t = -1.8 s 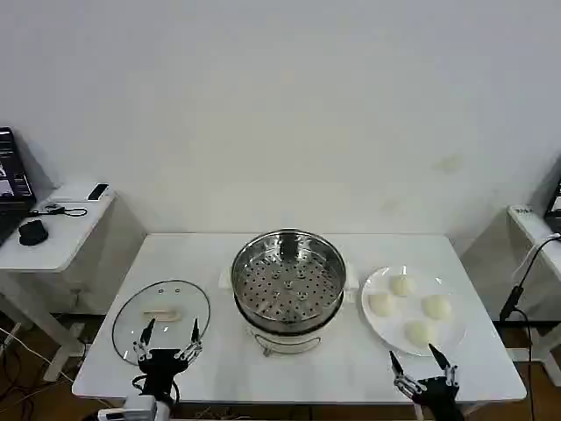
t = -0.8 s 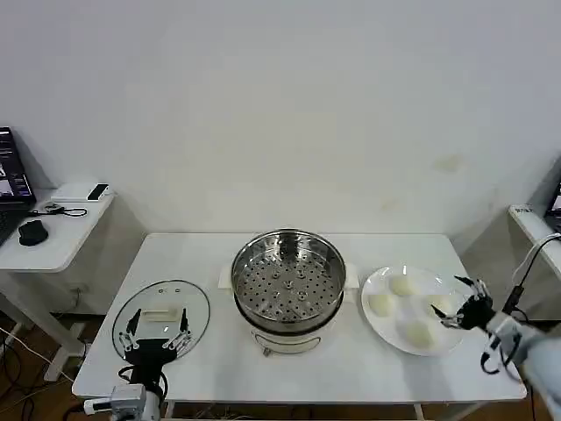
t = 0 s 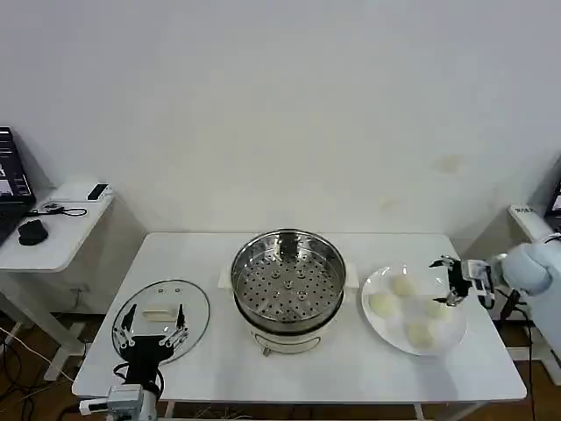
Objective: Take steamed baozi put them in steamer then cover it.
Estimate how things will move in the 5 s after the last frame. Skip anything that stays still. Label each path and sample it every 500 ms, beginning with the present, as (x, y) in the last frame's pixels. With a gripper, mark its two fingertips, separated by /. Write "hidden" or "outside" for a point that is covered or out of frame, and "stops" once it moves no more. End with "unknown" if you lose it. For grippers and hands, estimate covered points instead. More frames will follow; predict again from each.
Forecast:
white steamed baozi: (402, 285) (402, 285) (403, 284) (404, 284) (404, 283) (400, 245) (350, 222) (305, 225) (284, 242) (279, 252) (280, 253)
robot's left gripper: (140, 301)/(180, 301) (135, 298)/(175, 299) (131, 299)/(172, 299) (128, 300)/(169, 300) (131, 300)/(172, 301) (135, 298)/(175, 299) (131, 296)/(171, 297) (122, 294)/(162, 294) stops
robot's right gripper: (428, 299)/(425, 271) (411, 298)/(406, 273) (408, 299)/(403, 275) (403, 296)/(399, 277) (407, 294)/(403, 276) (403, 254)/(398, 234) (343, 224)/(335, 203) (303, 248)/(288, 230) (290, 255)/(272, 244) (289, 262)/(270, 254) (293, 259)/(268, 249)

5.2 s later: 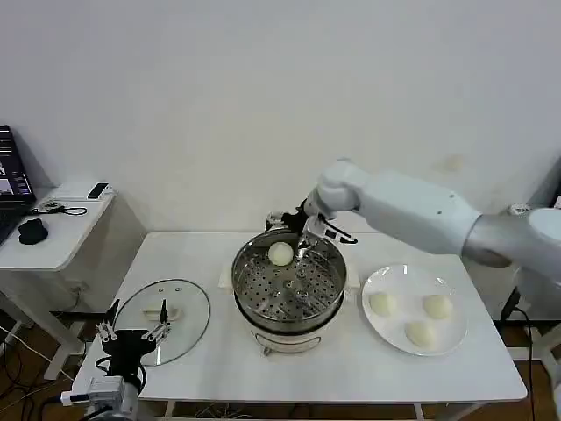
white steamed baozi: (381, 304) (381, 304) (381, 304) (381, 304) (381, 304) (382, 303) (385, 289) (373, 248) (317, 233) (267, 258) (259, 276)
robot's left gripper: (125, 296)/(164, 296) (132, 289)/(172, 291) (140, 285)/(180, 289) (140, 287)/(179, 292) (144, 289)/(182, 294) (143, 290)/(181, 295) (142, 288)/(181, 293) (142, 287)/(182, 292) (136, 282)/(176, 286) (129, 280)/(169, 283) (129, 279)/(170, 282)
robot's right gripper: (292, 252)/(268, 238) (334, 232)/(318, 207) (393, 272)/(385, 243) (399, 304)/(394, 277) (386, 317)/(382, 291) (382, 318)/(379, 297) (388, 305)/(384, 284) (377, 255)/(374, 232) (312, 247)/(309, 222) (262, 276)/(262, 252) (256, 293)/(256, 265)

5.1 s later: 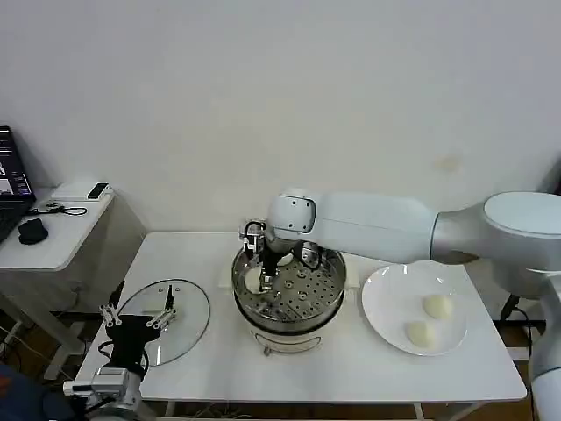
white steamed baozi: (420, 333) (420, 333) (420, 333) (420, 333) (420, 333) (421, 333) (422, 332) (425, 317) (411, 272) (355, 239) (307, 272)
robot's left gripper: (129, 279)/(170, 282) (138, 278)/(178, 282) (142, 281)/(182, 286) (144, 287)/(183, 292) (142, 290)/(182, 295) (139, 293)/(178, 297) (139, 293)/(178, 297) (138, 292)/(177, 296) (139, 291)/(178, 295) (133, 290)/(173, 294) (125, 291)/(165, 294)
robot's right gripper: (256, 293)/(256, 265) (279, 273)/(277, 244) (356, 273)/(350, 243) (422, 312)/(413, 281) (439, 342)/(428, 312) (428, 350)/(418, 322) (422, 348)/(415, 326) (427, 338)/(421, 316) (415, 284)/(410, 262) (353, 248)/(344, 225) (312, 292)/(297, 271)

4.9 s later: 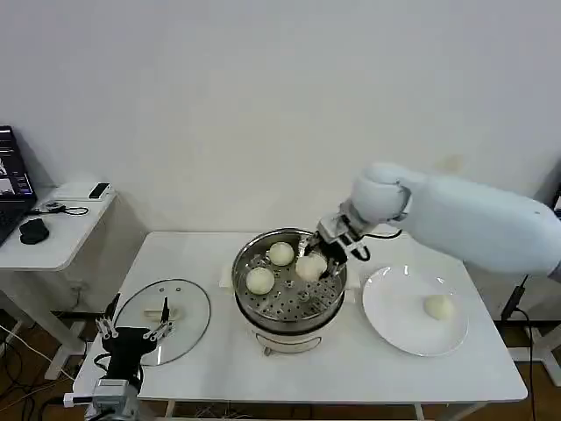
white steamed baozi: (310, 267) (295, 294) (292, 301) stops
white steamed baozi: (437, 306) (437, 306) (437, 306) (437, 306) (437, 306) (437, 306) (437, 306) (437, 306) (437, 306) (437, 306) (439, 286)
robot's left gripper: (126, 291)/(166, 294) (120, 293)/(162, 295) (122, 292)/(163, 295) (125, 291)/(165, 294) (131, 288)/(171, 292) (140, 286)/(178, 292) (135, 286)/(174, 291) stops
robot's right gripper: (316, 284)/(302, 263) (302, 308)/(283, 291) (301, 319)/(276, 300) (305, 292)/(282, 271) (343, 258)/(329, 231) (414, 280)/(405, 253) (446, 307)/(438, 280) (448, 318)/(441, 291) (441, 322)/(435, 297) (441, 320)/(437, 300) (444, 308)/(440, 288)

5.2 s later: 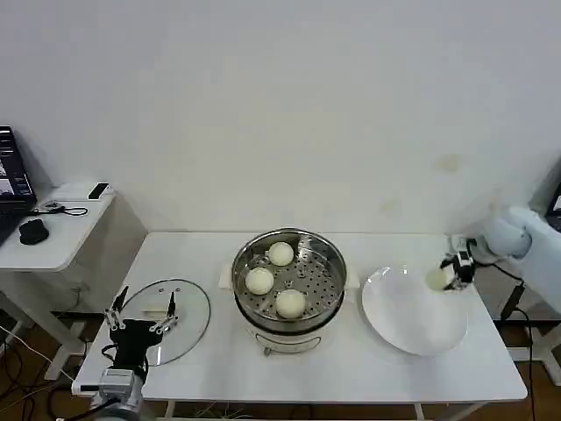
white steamed baozi: (439, 278) (387, 230) (335, 242) (312, 257) (310, 271) stops
robot's left gripper: (134, 284)/(173, 289) (133, 280)/(172, 285) (131, 282)/(171, 286) (132, 282)/(171, 286) (132, 282)/(171, 286) (128, 283)/(168, 287) (127, 282)/(167, 286) (126, 287)/(164, 291) (127, 290)/(157, 304) (142, 305)/(152, 323) (151, 301)/(155, 320)
robot's right gripper: (441, 292)/(437, 272) (391, 244)/(388, 222) (324, 252)/(324, 229) (310, 275)/(311, 252) (309, 287)/(311, 259) (306, 274)/(308, 245) (306, 234)/(318, 205) (339, 212)/(367, 190) (436, 258)/(475, 251) (474, 291)/(517, 289) (478, 308)/(521, 309)

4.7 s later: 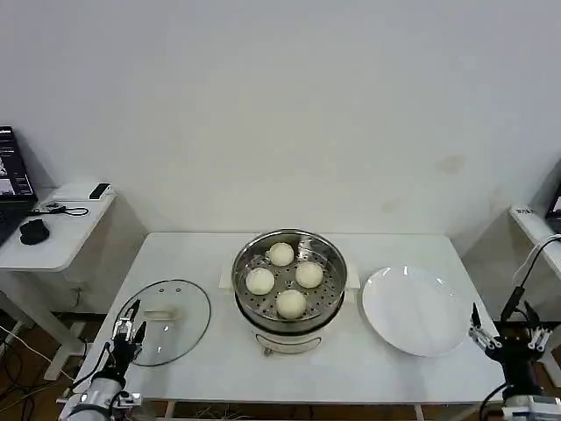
glass lid with cream handle: (161, 322) (161, 322) (161, 322) (161, 321) (153, 315) (137, 296) (153, 266) (205, 258) (238, 266) (269, 265) (288, 273)
robot's left gripper: (145, 305)/(151, 323) (155, 301)/(159, 319) (161, 292)/(163, 310) (163, 297)/(163, 297) (160, 296)/(160, 296) (141, 274)/(141, 274) (147, 241)/(147, 241) (204, 232)/(204, 232) (238, 238)/(238, 238) (269, 238)/(269, 238) (290, 244)/(290, 244)
robot's right gripper: (478, 297)/(521, 297) (480, 313)/(523, 313) (476, 323)/(519, 324) (477, 327)/(520, 327) (470, 327)/(512, 327) (460, 327)/(501, 325) (454, 329)/(495, 326) (452, 332)/(493, 328) (439, 331)/(478, 327) (426, 333)/(464, 327) (419, 334)/(456, 328)

